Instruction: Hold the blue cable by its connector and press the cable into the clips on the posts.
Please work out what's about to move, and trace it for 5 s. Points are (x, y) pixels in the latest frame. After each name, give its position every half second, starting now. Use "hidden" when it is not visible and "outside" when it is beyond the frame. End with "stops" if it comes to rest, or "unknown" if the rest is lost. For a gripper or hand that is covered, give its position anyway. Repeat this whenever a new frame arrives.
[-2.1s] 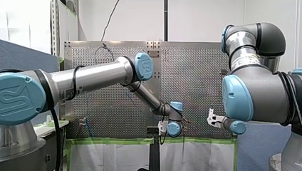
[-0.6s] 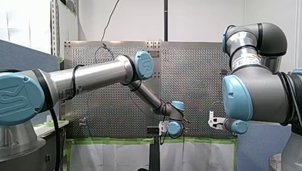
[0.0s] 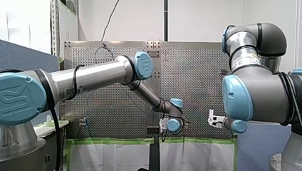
robot's left gripper: (181, 122) (180, 121) (180, 121) (179, 115) (178, 116) (177, 117) (176, 117) (177, 119) (177, 121) (180, 119) (183, 126)
robot's right gripper: (214, 120) (214, 118) (213, 115) (212, 114) (210, 112) (210, 112) (210, 115) stops

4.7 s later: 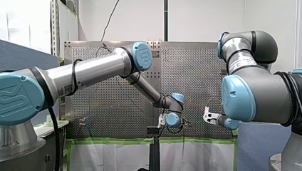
robot's left gripper: (181, 123) (186, 123) (186, 120) (183, 119) (183, 123) (184, 121) (182, 123) (181, 123) (185, 120) (187, 123) (187, 123)

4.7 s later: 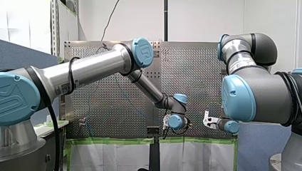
robot's left gripper: (187, 123) (187, 123) (187, 123) (187, 123) (187, 123) (185, 126) (183, 125) (186, 125) (184, 123) (183, 113) (181, 114)
robot's right gripper: (209, 121) (209, 121) (209, 121) (209, 121) (212, 120) (213, 123) (212, 128) stops

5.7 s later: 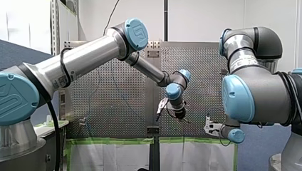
blue cable: (134, 111) (134, 112) (134, 112) (133, 113) (133, 113) (132, 114) (132, 115) (131, 115) stops
robot's left gripper: (182, 116) (180, 113) (179, 125) (178, 129) (176, 124) (173, 125) (171, 125) (173, 126) (173, 131) (174, 132) (174, 137)
robot's right gripper: (211, 126) (210, 125) (210, 125) (209, 125) (208, 126) (207, 127) (206, 127) stops

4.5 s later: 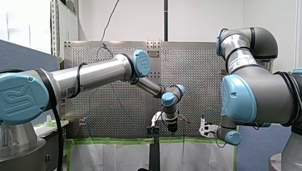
robot's left gripper: (174, 132) (174, 137) (176, 144) (173, 150) (176, 149) (174, 148) (173, 137) (177, 129) (176, 133) (178, 130) (180, 123)
robot's right gripper: (204, 126) (204, 126) (203, 126) (203, 126) (203, 126) (204, 126) (205, 125) (208, 123) (211, 121) (214, 120) (215, 118)

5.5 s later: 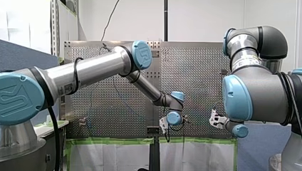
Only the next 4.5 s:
blue cable: (134, 112) (134, 111) (135, 111) (135, 111) (135, 111) (136, 110) (136, 110) (136, 109) stops
robot's left gripper: (181, 119) (181, 119) (179, 117) (180, 118) (178, 118) (178, 119) (174, 121) (176, 120) (174, 118) (173, 116)

